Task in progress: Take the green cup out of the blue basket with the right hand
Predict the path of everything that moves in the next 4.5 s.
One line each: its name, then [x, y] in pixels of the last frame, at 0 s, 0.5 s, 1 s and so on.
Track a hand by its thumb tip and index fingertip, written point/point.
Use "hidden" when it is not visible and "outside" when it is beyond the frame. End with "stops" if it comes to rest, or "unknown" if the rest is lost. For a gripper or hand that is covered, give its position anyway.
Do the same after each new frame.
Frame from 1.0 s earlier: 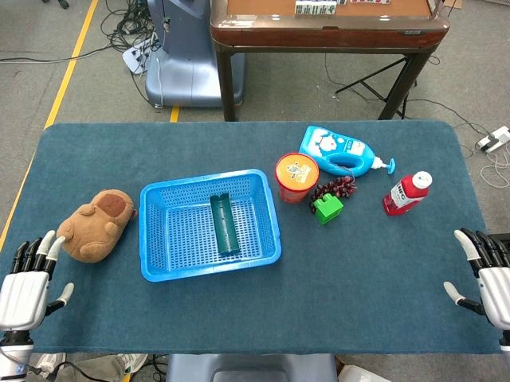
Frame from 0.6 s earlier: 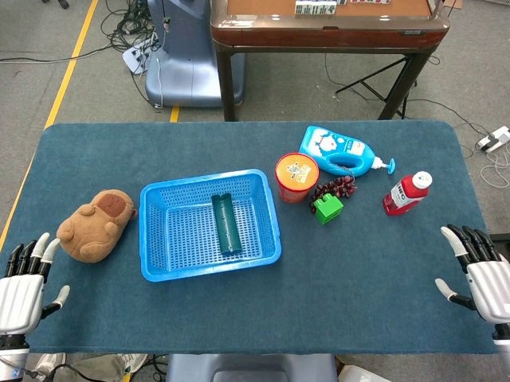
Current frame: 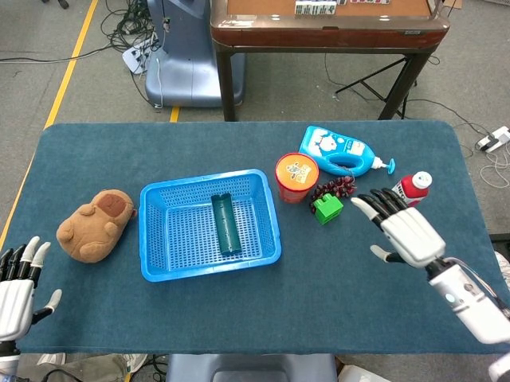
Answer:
dark green cup: [226, 224] [226, 224] [225, 225] [223, 225] [219, 225] [218, 224] [217, 220] [223, 205] [308, 209] [334, 229]
left robot hand: [59, 291]/[49, 243] [50, 295]/[37, 247] [41, 297]/[27, 249] [36, 299]/[20, 251] [33, 300]/[17, 252] [31, 300]/[14, 253] [30, 300]/[13, 252] [35, 297]/[19, 249] [45, 293]/[33, 245] [53, 294]/[42, 246]
right robot hand: [372, 247]/[352, 200] [283, 229]/[250, 192] [242, 226]/[206, 196] [234, 229]/[199, 203] [227, 232]/[197, 213] [224, 231]/[199, 219] [223, 229]/[196, 215] [232, 221]/[202, 195] [311, 229]/[286, 195] [333, 245]/[312, 215]

